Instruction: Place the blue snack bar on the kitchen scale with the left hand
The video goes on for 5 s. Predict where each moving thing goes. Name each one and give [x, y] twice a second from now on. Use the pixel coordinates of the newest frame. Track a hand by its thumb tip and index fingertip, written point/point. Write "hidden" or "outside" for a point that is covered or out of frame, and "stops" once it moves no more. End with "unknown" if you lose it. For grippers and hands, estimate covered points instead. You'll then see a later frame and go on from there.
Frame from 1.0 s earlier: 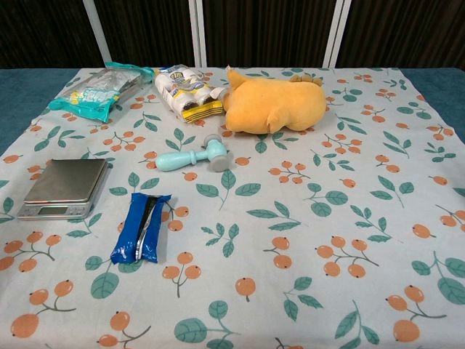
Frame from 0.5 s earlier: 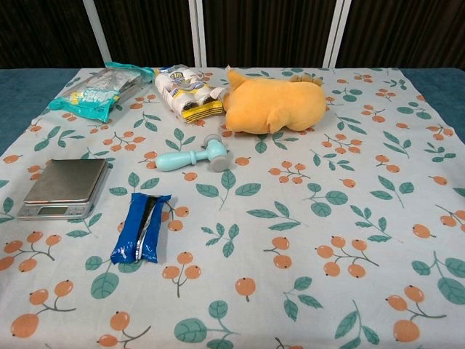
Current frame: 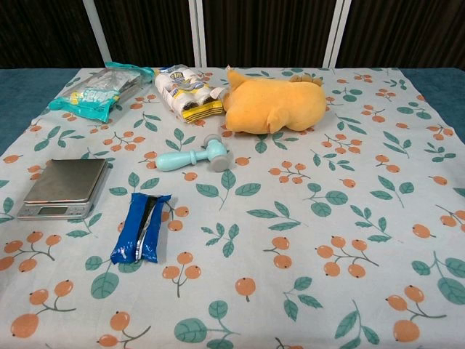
blue snack bar: [140, 228] [140, 228] [140, 228] [140, 228] [140, 229] [139, 228] [139, 228] [139, 228] [142, 214] [125, 157] [33, 114]
five-fingered robot hand: outside [0, 135]/[52, 71] [66, 192]/[142, 137] [105, 231]/[187, 186] [125, 238]/[206, 204] [123, 237]/[204, 205] [107, 236]/[187, 210] [112, 245]/[185, 224] [129, 224]/[167, 214] [115, 169]/[151, 156] [33, 126]/[58, 103]

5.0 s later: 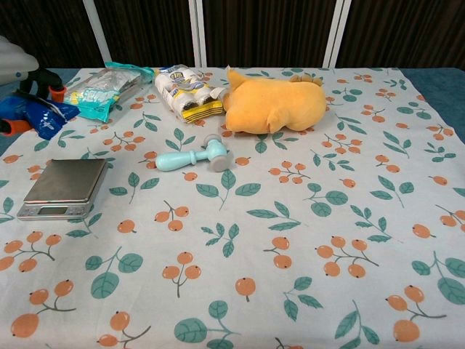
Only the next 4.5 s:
blue snack bar: [33, 114] [21, 127] [36, 145] [47, 158] [50, 166] [51, 170] [50, 176] stops
five-fingered robot hand: [33, 126]/[58, 103] [24, 137]/[41, 114] [42, 155]/[53, 132] [54, 167]/[66, 145] [57, 175]/[69, 153] [57, 180]/[70, 157] [52, 183]/[68, 161] [53, 151]/[82, 115] [34, 107]/[76, 45] [2, 92]/[48, 13]

